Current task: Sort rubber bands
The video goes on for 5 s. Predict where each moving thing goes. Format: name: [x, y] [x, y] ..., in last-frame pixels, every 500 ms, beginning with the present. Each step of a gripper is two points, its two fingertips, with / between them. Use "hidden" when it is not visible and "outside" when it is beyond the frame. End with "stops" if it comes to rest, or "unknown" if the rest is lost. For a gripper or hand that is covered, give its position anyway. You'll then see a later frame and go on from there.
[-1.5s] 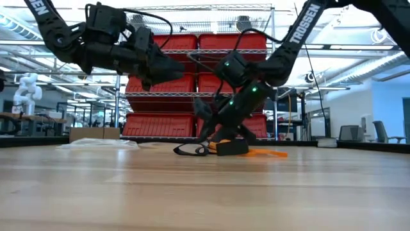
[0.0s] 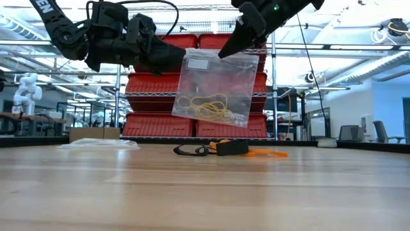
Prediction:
clear zip bag with yellow rubber bands: [215, 87] [214, 87] [213, 87] [213, 89] [215, 89] [218, 89] [225, 88] [247, 84] [240, 78] stops
robot's left gripper: [188, 59]/[185, 53] [187, 53]/[187, 53] [187, 52]/[187, 52] [188, 53]/[188, 53] [188, 56]/[188, 56] [188, 56]/[188, 56] [188, 59]/[188, 59] [189, 60]/[189, 60] [205, 46]/[204, 40] [213, 46]/[213, 45] [213, 46]/[213, 45]
robot's right gripper: [219, 56]/[219, 56] [219, 55]/[219, 55] [209, 33]/[211, 37] [192, 39]/[194, 43] [186, 56]/[187, 57] [196, 57]/[196, 58] [220, 61]/[220, 61] [233, 58]/[233, 58] [227, 50]/[227, 50] [225, 49]/[225, 50] [230, 50]/[231, 51]

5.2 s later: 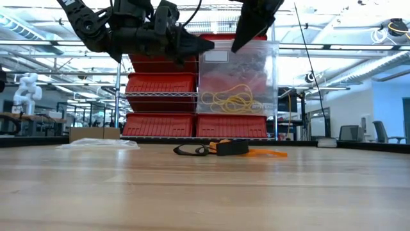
clear zip bag with yellow rubber bands: [238, 78] [236, 85] [234, 88] [234, 89] [233, 90] [232, 90] [231, 90] [231, 90] [228, 90] [263, 76] [322, 97]
robot's left gripper: [213, 46]/[213, 46] [212, 51]/[212, 51] [211, 55]/[211, 55] [211, 55]/[211, 55] [211, 55]/[211, 55] [211, 56]/[211, 56] [211, 56]/[211, 56] [211, 56]/[211, 56] [211, 55]/[211, 55] [211, 57]/[211, 54] [209, 60]/[210, 56]
robot's right gripper: [235, 51]/[235, 51] [251, 60]/[251, 60] [265, 65]/[265, 65] [271, 64]/[270, 66] [263, 57]/[261, 58] [268, 60]/[268, 60] [269, 56]/[268, 56] [241, 54]/[241, 56] [237, 61]/[237, 61] [268, 46]/[268, 46] [319, 40]/[319, 40]

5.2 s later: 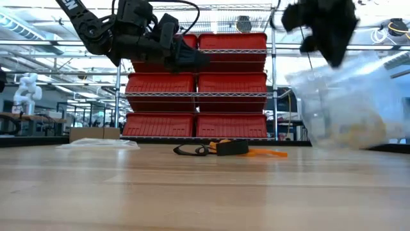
clear zip bag with yellow rubber bands: [346, 106] [357, 132] [354, 145] [356, 153] [357, 152] [355, 152] [350, 153] stops
clear zip bag with white label: [99, 144] [99, 144] [99, 144] [99, 144] [99, 144] [99, 144] [99, 144] [104, 144] [139, 145] [161, 146] [161, 146]
robot's left gripper: [208, 62]/[209, 59] [207, 65]/[208, 62] [207, 66]/[208, 63] [205, 74]/[206, 72] [205, 74]/[206, 72] [204, 74]/[205, 73] [167, 98]/[167, 98] [128, 131]/[129, 133] [165, 143]/[166, 145] [194, 109]/[194, 109] [153, 80]/[153, 80]
robot's right gripper: [336, 67]/[336, 67] [344, 122]/[344, 122] [331, 119]/[330, 116] [335, 129]/[335, 129] [358, 152]/[358, 152] [357, 150]/[357, 150] [288, 108]/[289, 109] [268, 93]/[268, 93] [263, 89]/[263, 89] [241, 81]/[241, 82] [180, 118]/[183, 116]

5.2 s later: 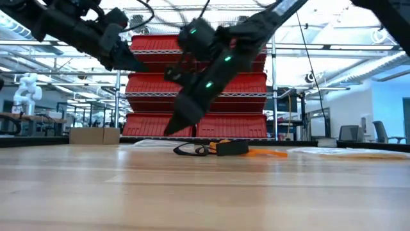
clear zip bag with white label: [161, 146] [161, 146] [180, 126] [203, 87] [209, 69] [209, 68] [207, 71] [205, 73] [206, 74] [208, 75] [206, 78]
robot's left gripper: [148, 71]/[148, 70] [147, 68]/[147, 68] [155, 47]/[155, 47] [160, 30]/[158, 28] [173, 35]/[171, 30] [174, 31]/[173, 29] [175, 30]/[175, 30] [176, 32]/[176, 32] [175, 34]/[175, 34] stops
robot's right gripper: [166, 132]/[169, 129] [160, 148]/[161, 146] [178, 107]/[178, 107] [213, 49]/[213, 49] [213, 32]/[213, 32] [211, 31]/[211, 31] [210, 31]/[210, 31] [189, 22]/[191, 25] [179, 30]/[182, 33] [179, 38]/[179, 38] [188, 44]/[189, 44]

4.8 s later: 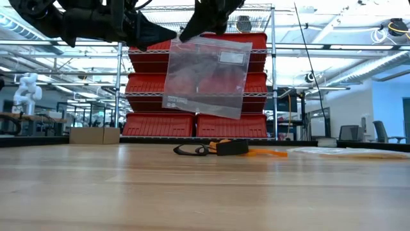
clear zip bag with white label: [208, 76] [204, 80] [201, 82] [200, 84] [201, 82] [201, 83] [201, 83] [197, 86] [186, 90] [175, 92] [171, 92]
robot's left gripper: [175, 36]/[175, 36] [175, 37]/[175, 37] [175, 38]/[175, 38] [175, 40]/[175, 40] [175, 39]/[175, 39] [175, 40]/[175, 40] [175, 40]/[175, 40] [175, 40]/[175, 40] [174, 47]/[174, 47] stops
robot's right gripper: [182, 40]/[183, 40] [204, 48]/[204, 48] [229, 60]/[229, 60] [244, 66]/[244, 66] [244, 59]/[243, 61] [210, 37]/[210, 38] [205, 45]/[205, 45] [200, 61]/[200, 61] [202, 80]/[202, 80] [180, 75]/[182, 75] [178, 76]/[181, 77]

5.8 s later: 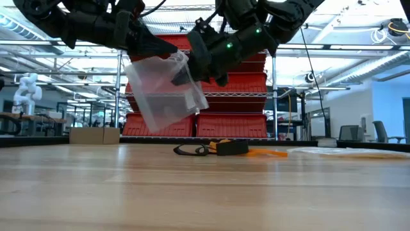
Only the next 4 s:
clear zip bag with white label: [166, 90] [174, 93] [191, 99] stops
wide black rubber band: [232, 148] [232, 148] [232, 148] [232, 148] [232, 148] [229, 114] [222, 80] [211, 71] [203, 80]
robot's right gripper: [173, 81]/[175, 82] [180, 77]/[187, 82] [202, 42]/[206, 49] [245, 101]/[242, 104] [242, 149]/[239, 146] [238, 132]/[238, 131] [228, 62]/[228, 62] [220, 78]/[220, 78] [206, 78]/[207, 78]

